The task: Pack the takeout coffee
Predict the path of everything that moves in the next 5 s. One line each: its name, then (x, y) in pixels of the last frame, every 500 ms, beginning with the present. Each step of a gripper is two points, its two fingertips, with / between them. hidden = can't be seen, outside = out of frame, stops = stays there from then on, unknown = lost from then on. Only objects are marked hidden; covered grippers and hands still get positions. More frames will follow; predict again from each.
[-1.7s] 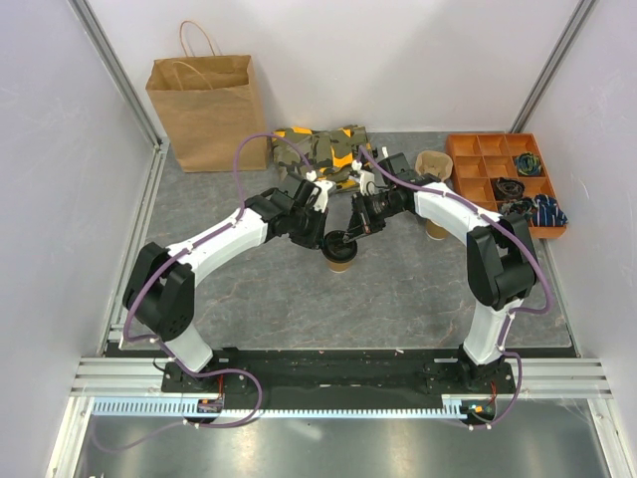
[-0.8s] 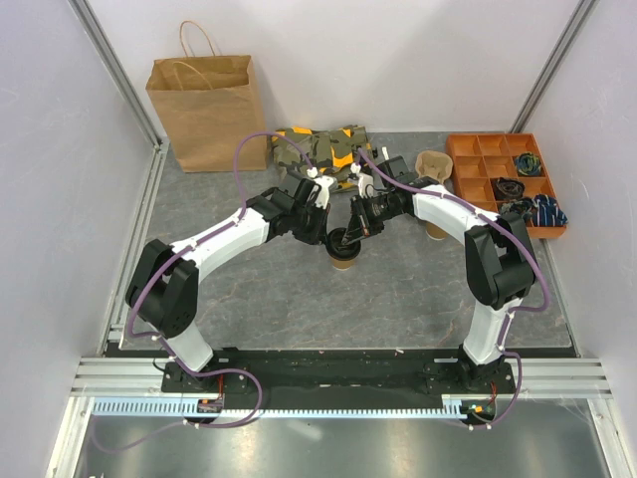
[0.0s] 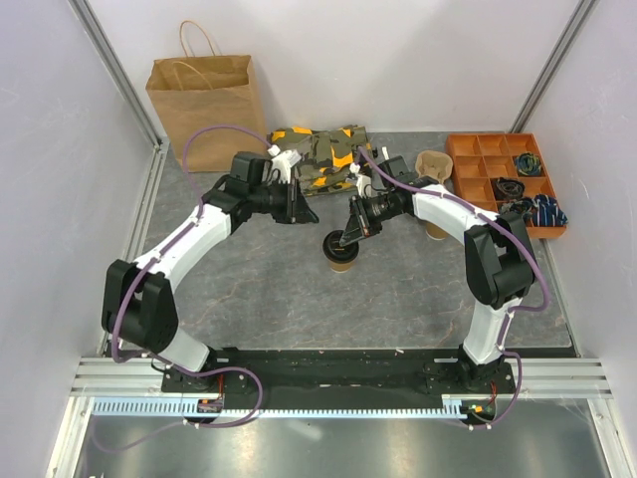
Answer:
paper coffee cup with black lid: (340, 251) (341, 251) (340, 251) (337, 253) (339, 253) (338, 253) (337, 253) (335, 254) (334, 254) (332, 249) (329, 244)
robot's left gripper: (318, 220)/(319, 221) (339, 237)/(339, 237) (338, 244)/(338, 244) (336, 244)/(336, 244) (333, 231)/(334, 231) (331, 229)/(331, 229) (320, 233)/(323, 234) (325, 232)/(327, 233) (325, 239)/(325, 239) (301, 229)/(305, 229) (297, 259)/(303, 258)
robot's right gripper: (341, 244)/(342, 244) (345, 239)/(346, 239) (342, 226)/(343, 226) (334, 223)/(334, 223) (346, 244)/(346, 244) (344, 243)/(344, 243) (343, 243)/(343, 243) (341, 244)/(341, 244) (341, 244)/(341, 244) (336, 236)/(336, 236) (327, 222)/(335, 217)

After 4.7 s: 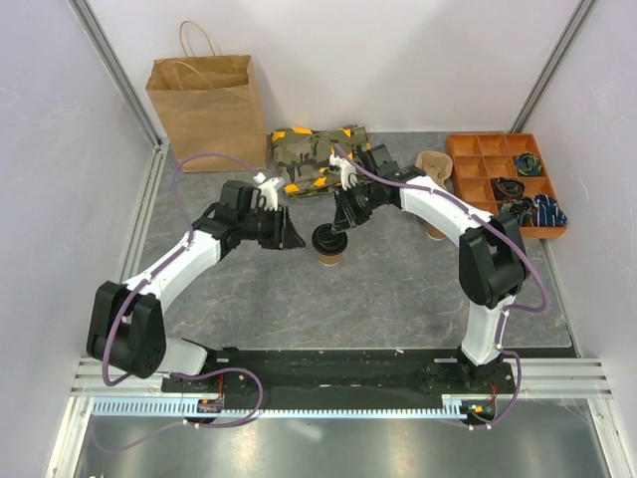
paper coffee cup with black lid: (329, 244) (329, 244) (334, 242) (338, 240) stops
robot's left gripper: (297, 242)/(304, 243) (303, 257)/(308, 255) (329, 258)/(332, 257) (319, 251)/(322, 250) (316, 220)/(321, 221) (314, 237)/(316, 238) (319, 233)/(321, 234) (320, 234)/(321, 234) (321, 235)/(321, 235) (322, 229)/(322, 229) (325, 238)/(325, 238)
robot's right gripper: (333, 231)/(335, 230) (334, 221)/(340, 217) (360, 232)/(365, 232) (362, 228)/(371, 227) (353, 227)/(360, 227) (350, 227)/(356, 226) (347, 223)/(352, 222) (343, 221)/(344, 221) (342, 232)/(343, 232) stops

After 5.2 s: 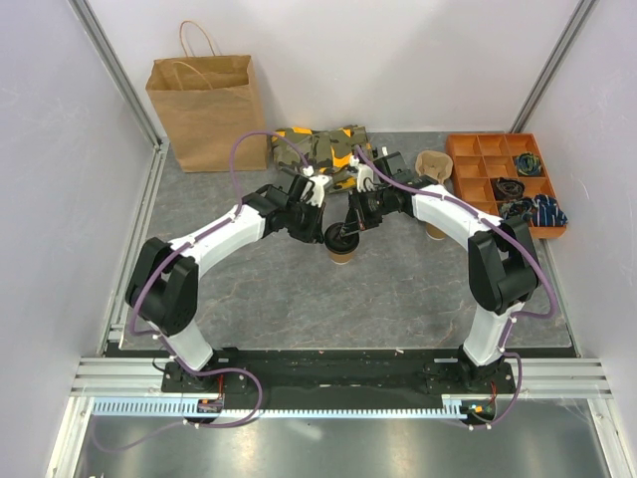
paper coffee cup with black lid: (341, 243) (342, 243) (343, 242) (343, 242) (343, 242) (346, 238) (350, 229) (355, 221) stops
robot's left gripper: (323, 240)/(323, 240) (326, 238)/(326, 238) (325, 260)/(325, 260) (309, 238)/(324, 243) (317, 274)/(327, 277) (341, 257)/(346, 257) (352, 237)/(358, 237) (333, 232)/(342, 236) (264, 174)/(280, 188) (268, 182)/(283, 196) (210, 125)/(233, 136)
robot's right gripper: (343, 233)/(343, 233) (343, 233)/(343, 233) (343, 233)/(343, 233) (338, 227)/(341, 226) (343, 211)/(347, 210) (355, 202)/(359, 202) (361, 200)/(364, 200) (370, 182)/(375, 182) (376, 175)/(386, 173) (398, 177)/(410, 173) (399, 180)/(411, 177)

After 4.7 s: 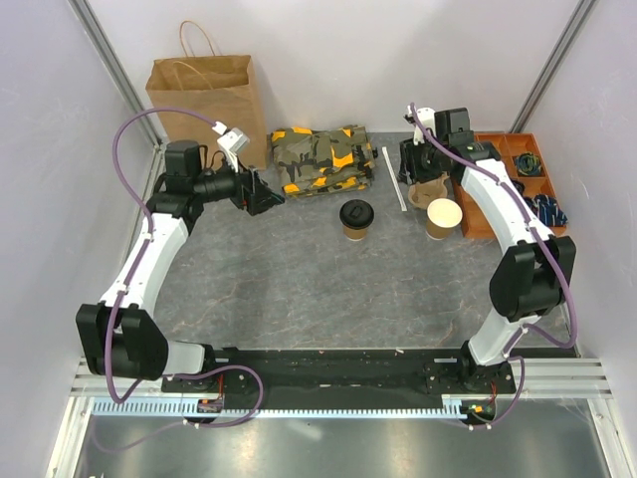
brown paper bag: (210, 113) (210, 113) (210, 113) (210, 113) (212, 118) (216, 132) (234, 203) (238, 215) stops
robot's left gripper: (268, 185)/(283, 198) (164, 97)/(191, 107) (148, 87)/(173, 104) (158, 77)/(179, 98) (176, 98)/(182, 105) (186, 130)/(186, 130) (204, 202)/(204, 202) (213, 224)/(220, 247) (190, 178)/(220, 215) (181, 161)/(214, 189) (181, 161)/(214, 186)
robot's right gripper: (400, 179)/(412, 175) (398, 178)/(410, 175) (395, 181)/(408, 177) (395, 182)/(407, 178) (395, 182)/(407, 179) (388, 185)/(399, 182) (376, 166)/(396, 158) (351, 171)/(373, 158) (387, 143)/(413, 133) (409, 163)/(427, 156) (404, 184)/(418, 179)

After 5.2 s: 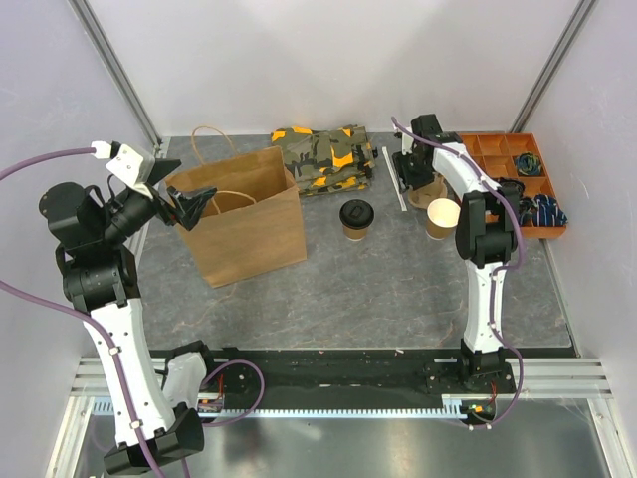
cardboard cup carrier: (431, 180) (434, 180) (438, 181) (438, 181) (434, 177) (430, 172) (395, 140) (395, 261) (375, 275) stops
robot's left gripper: (181, 161)/(214, 185) (181, 161)/(214, 185) (181, 160)/(214, 185) (181, 159)/(214, 184) (181, 159)/(214, 184) (181, 158)/(213, 182) (179, 156)/(212, 178) (167, 159)/(200, 165) (167, 176)/(199, 176) (169, 181)/(194, 169) (168, 178)/(191, 163)
robot's right gripper: (402, 192)/(414, 188) (403, 192)/(413, 190) (410, 183)/(423, 180) (421, 180)/(433, 178) (419, 193)/(427, 191) (416, 181)/(416, 181) (401, 165)/(401, 165) (410, 284)/(410, 284) (388, 299)/(387, 280) (391, 264)/(407, 243) (412, 285)/(428, 287)

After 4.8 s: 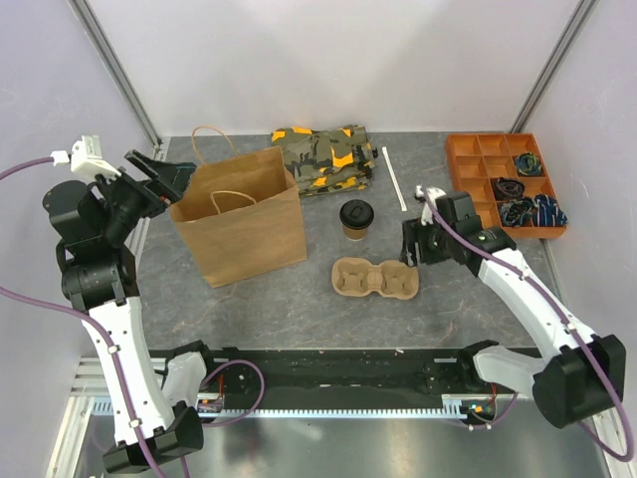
brown paper bag: (240, 216) (240, 216) (240, 216) (240, 216) (240, 216) (240, 216) (243, 217) (249, 217) (251, 219) (259, 220) (270, 230)
cardboard cup carrier: (375, 278) (375, 278) (375, 278) (376, 263) (376, 241) (373, 174) (348, 139) (305, 135) (270, 143) (263, 181) (261, 212)
robot's left gripper: (168, 178)/(191, 164) (172, 181)/(192, 164) (172, 181)/(192, 165) (168, 188)/(185, 170) (138, 188)/(165, 174) (152, 208)/(173, 201) (181, 201)/(193, 200) (177, 204)/(195, 203) (187, 204)/(189, 204) (196, 202)/(196, 202) (208, 222)/(208, 222)
robot's right gripper: (400, 259)/(422, 255) (409, 286)/(422, 290) (406, 286)/(416, 290) (409, 282)/(414, 284) (412, 247)/(412, 247) (425, 164)/(425, 164) (394, 132)/(394, 132) (354, 129)/(354, 129) (321, 133)/(321, 133) (301, 165)/(301, 165) (303, 206)/(303, 206)

